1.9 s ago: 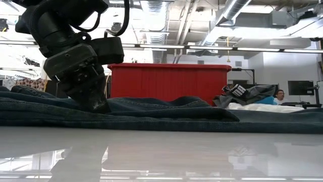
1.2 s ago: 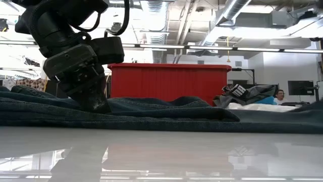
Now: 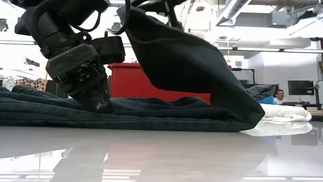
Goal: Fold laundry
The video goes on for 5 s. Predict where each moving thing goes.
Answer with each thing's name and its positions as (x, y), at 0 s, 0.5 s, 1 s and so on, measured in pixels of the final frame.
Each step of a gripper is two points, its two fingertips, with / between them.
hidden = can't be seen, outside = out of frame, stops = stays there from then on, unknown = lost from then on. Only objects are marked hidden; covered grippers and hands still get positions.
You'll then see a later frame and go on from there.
dark blue jeans: (146, 97) (144, 96) (142, 95) (142, 95) (142, 95) (143, 96) (139, 94) (138, 92) (137, 95) (133, 98) (129, 108)
robot's left gripper: (101, 139)/(101, 139) (99, 140)/(99, 140) (98, 141)/(98, 141) (98, 141)/(98, 141) (98, 141)/(98, 141) (99, 140)/(99, 140) (100, 140)/(100, 140) (98, 141)/(98, 141) (73, 111)/(73, 111) (61, 9)/(61, 9) (100, 13)/(97, 9)
robot's right gripper: (124, 12)/(124, 13) outside/(111, 9) (192, 44)/(195, 49) (211, 78)/(212, 82) (226, 97)/(224, 101) (227, 110)/(225, 113) (200, 93)/(200, 93) (190, 87)/(190, 88) (191, 84)/(189, 88) (184, 81)/(183, 85) (184, 81)/(184, 85)

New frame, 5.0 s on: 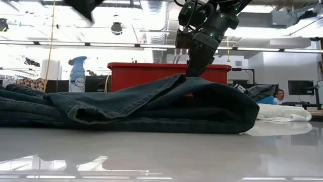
dark blue jeans: (129, 109) (129, 109) (129, 109) (129, 109) (129, 108) (127, 105) (124, 100) (122, 101) (119, 102) (115, 103) (111, 105)
robot's left gripper: (94, 19)/(88, 16) (93, 79)/(72, 82) (99, 79)/(78, 85) (97, 96)/(74, 104) (97, 115)/(77, 125) (97, 89)/(96, 90) (75, 39)/(75, 39) (51, 17)/(51, 17) outside outside outside
robot's right gripper: (184, 81)/(184, 85) (187, 83)/(186, 87) (188, 84)/(188, 88) (190, 84)/(189, 88) (190, 84)/(189, 88) (191, 85)/(191, 88) (192, 86)/(192, 89) (196, 87)/(196, 90) (197, 87)/(196, 91) (191, 84)/(190, 88) (186, 79)/(186, 84)

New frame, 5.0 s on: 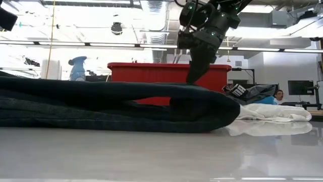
dark blue jeans: (111, 105) (112, 107) (113, 109) (115, 110) (117, 111) (119, 111) stops
robot's left gripper: outside outside outside (40, 46)/(46, 44) (21, 81)/(26, 81) (17, 96)/(22, 97) (20, 96)/(24, 96) (129, 12)/(132, 5) (196, 50)/(196, 50) (239, 86)/(239, 86) (227, 132)/(227, 132)
robot's right gripper: (187, 81)/(187, 85) (178, 58)/(176, 66) (177, 84)/(175, 90) (177, 91)/(176, 97) (199, 103)/(198, 107) (192, 72)/(192, 76) (212, 99)/(209, 101) (208, 101)/(206, 101) (208, 101)/(207, 101) (212, 102)/(211, 102) (210, 102)/(210, 102)

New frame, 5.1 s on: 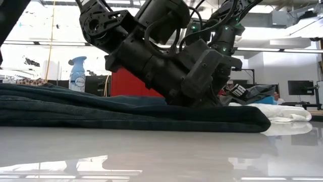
dark blue jeans: (121, 112) (124, 113) (124, 113) (124, 113) (124, 113) (126, 113) (130, 113) (134, 113) stops
robot's left gripper: (226, 136)/(226, 136) (224, 146)/(224, 146) (224, 146)/(224, 146) (225, 146)/(225, 146) (224, 146)/(224, 146) (224, 148)/(224, 148) (246, 124)/(246, 124) (288, 28)/(288, 27) outside outside outside
robot's right gripper: (210, 102)/(209, 102) (223, 86)/(221, 88) (226, 95)/(222, 98) (226, 117)/(222, 118) (219, 111)/(219, 111) (221, 103)/(220, 103) (219, 25)/(219, 27) outside outside outside outside

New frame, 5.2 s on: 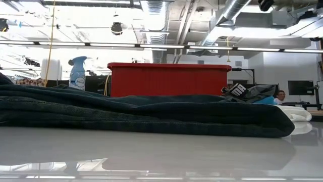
dark blue jeans: (134, 113) (134, 113) (134, 113) (134, 113) (134, 113) (142, 114) (153, 114) (163, 115) stops
robot's left gripper: outside outside (128, 30)/(128, 30) (114, 62)/(114, 62) (109, 86)/(109, 86) (139, 104)/(139, 104) (162, 60)/(162, 60) (133, 67)/(133, 67) (112, 104)/(112, 104) (53, 106)/(53, 106) (71, 49)/(71, 49)
robot's right gripper: outside outside outside outside outside outside outside/(229, 3) (216, 54)/(216, 54) (229, 126)/(229, 126) (239, 137)/(238, 138) (243, 140)/(242, 140)

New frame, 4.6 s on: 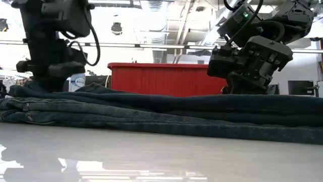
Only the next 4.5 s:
dark blue jeans: (166, 115) (166, 115) (166, 116) (166, 116) (166, 116) (166, 116) (168, 115) (174, 113) (171, 116) (171, 116)
robot's left gripper: (50, 105)/(50, 105) (88, 38)/(88, 38) (45, 93)/(45, 93) (31, 101)/(31, 101) (91, 51)/(91, 51) (103, 93)/(103, 93) (107, 115)/(107, 115) (116, 113)/(116, 113) (107, 79)/(107, 79) (133, 79)/(133, 79)
robot's right gripper: (239, 138)/(239, 138) (243, 140)/(243, 140) (244, 141)/(244, 141) (244, 141)/(244, 141) (244, 141)/(244, 142) (246, 141)/(246, 142) (250, 143)/(250, 143) (258, 147)/(258, 148) (265, 151)/(265, 152) (264, 151)/(264, 151)

